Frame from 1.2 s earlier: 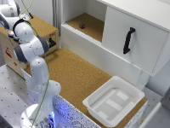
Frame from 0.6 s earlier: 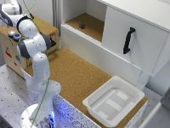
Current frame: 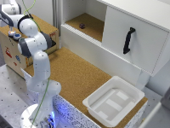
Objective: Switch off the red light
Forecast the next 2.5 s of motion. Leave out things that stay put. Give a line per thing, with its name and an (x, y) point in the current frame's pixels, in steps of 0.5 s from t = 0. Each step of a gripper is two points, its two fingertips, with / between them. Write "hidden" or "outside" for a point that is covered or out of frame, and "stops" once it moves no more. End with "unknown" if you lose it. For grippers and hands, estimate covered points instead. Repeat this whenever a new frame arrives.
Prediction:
gripper: (12, 27)/(11, 27) (12, 28)/(12, 28) (11, 25)/(11, 25) (17, 18)/(12, 19) (27, 17)/(16, 18) (37, 19)/(27, 19)

